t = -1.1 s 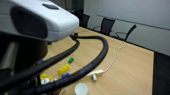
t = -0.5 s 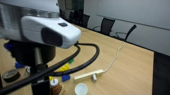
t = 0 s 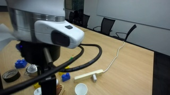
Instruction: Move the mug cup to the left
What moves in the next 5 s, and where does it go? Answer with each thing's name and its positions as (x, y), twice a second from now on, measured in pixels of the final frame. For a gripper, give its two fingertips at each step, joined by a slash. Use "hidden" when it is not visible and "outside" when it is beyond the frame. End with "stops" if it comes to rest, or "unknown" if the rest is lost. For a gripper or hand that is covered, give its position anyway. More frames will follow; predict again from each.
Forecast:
white mug: (81, 92) (81, 92) (81, 92) (81, 92) (81, 92) (81, 92) (81, 92) (83, 92) (86, 89) (90, 86) (87, 74)
gripper: outside/(44, 76) (51, 93)/(52, 72) (71, 94)/(74, 77) (71, 93)/(75, 76) (74, 87)/(77, 73) (80, 88)/(83, 76) (82, 92)/(85, 81) (84, 88)/(85, 84) (86, 88)/(86, 87) (91, 86)/(91, 85) (88, 67)/(89, 66)

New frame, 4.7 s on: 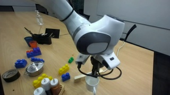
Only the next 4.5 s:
white mug: (92, 84) (82, 66) (72, 59) (66, 56) (64, 56) (60, 51) (59, 48) (60, 48) (59, 50) (58, 52)
gripper: (92, 77)/(92, 77) (82, 60)/(82, 59) (70, 54)/(69, 54) (60, 52)/(60, 52) (61, 52)/(60, 52) (56, 48)/(55, 48) (56, 46)/(55, 46) (55, 47)/(54, 47) (55, 49)/(54, 50) (54, 52)/(54, 52)

